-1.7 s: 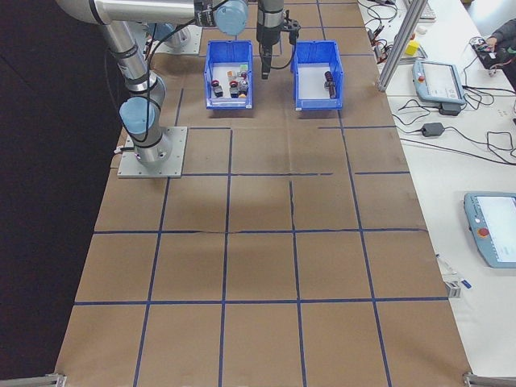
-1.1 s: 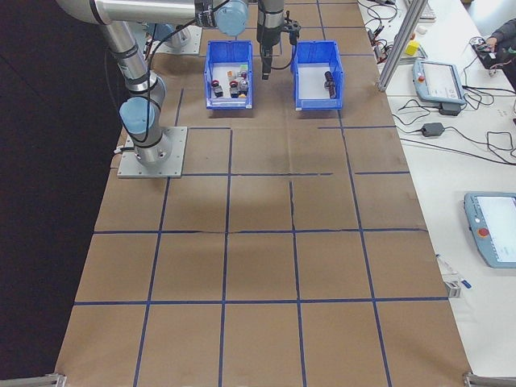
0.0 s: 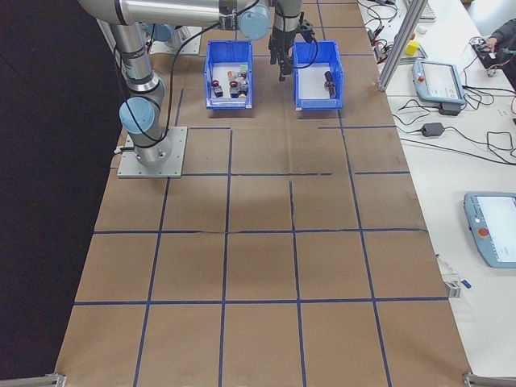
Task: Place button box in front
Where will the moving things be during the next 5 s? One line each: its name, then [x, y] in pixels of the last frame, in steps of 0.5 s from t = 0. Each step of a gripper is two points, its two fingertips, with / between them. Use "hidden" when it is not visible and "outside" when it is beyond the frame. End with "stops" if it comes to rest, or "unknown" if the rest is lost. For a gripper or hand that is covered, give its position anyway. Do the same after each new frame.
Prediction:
blue bin with buttons: [229, 75] [229, 75] [229, 75] [229, 75] [229, 75] [227, 75] [226, 76] [230, 73] [252, 62] [275, 51] [303, 59]
blue bin with dark cylindrical parts: [318, 76] [318, 76] [318, 76] [318, 76] [318, 76] [319, 76] [321, 76] [322, 79] [325, 97] [328, 114] [308, 124]
robot's left gripper: outside/[262, 0] [221, 4]/[238, 12] [200, 32]/[219, 36] [195, 54]/[214, 55] [192, 59]/[211, 60] [195, 64]/[210, 66] [205, 71]/[207, 71] [204, 72]/[204, 72] [219, 52]/[219, 52] [250, 44]/[250, 44] [289, 59]/[289, 59]
robot's right gripper: [274, 65]/[282, 81] [286, 61]/[303, 72] [294, 49]/[314, 53] [293, 50]/[313, 53] [288, 57]/[307, 59] [290, 66]/[296, 67] [295, 65]/[297, 65] [305, 62]/[306, 62] [312, 77]/[313, 77] [304, 97]/[305, 97] [281, 106]/[282, 106]

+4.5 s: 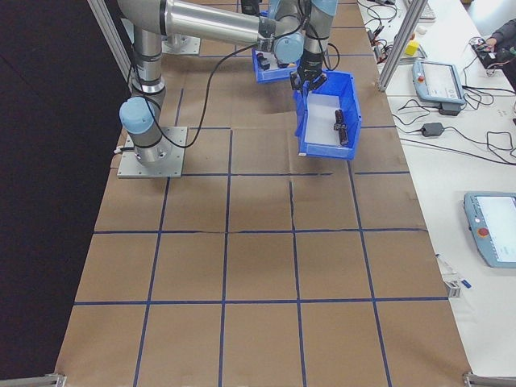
blue bin with buttons: [276, 50] [304, 59] [324, 67] [322, 71] [321, 74] stops
blue bin with dark cylindrical parts: [328, 115] [307, 125] [290, 132] [282, 133] [275, 134] [268, 124] [262, 110] [255, 95] [253, 89] stops
robot's left gripper: [252, 44]/[252, 44] [290, 59]/[290, 59] [297, 68]/[307, 67] [293, 67]/[308, 67] [288, 30]/[303, 33] outside outside outside outside outside outside
robot's right gripper: [303, 98]/[304, 98] [280, 106]/[281, 107] [266, 114]/[267, 115] [264, 117]/[265, 117] [255, 116]/[256, 116] [242, 110]/[243, 110] [235, 96]/[236, 96] [234, 81]/[236, 82] [232, 76]/[233, 76] [225, 75]/[238, 74] [222, 72]/[241, 71]

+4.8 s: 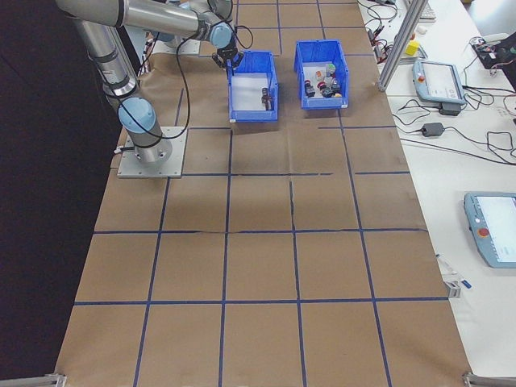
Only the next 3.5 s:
robot's right gripper: [221, 73]/[241, 72] [224, 67]/[244, 66] [236, 61]/[257, 63] [258, 61]/[272, 69] [269, 58]/[271, 74] [273, 62]/[271, 78] stops

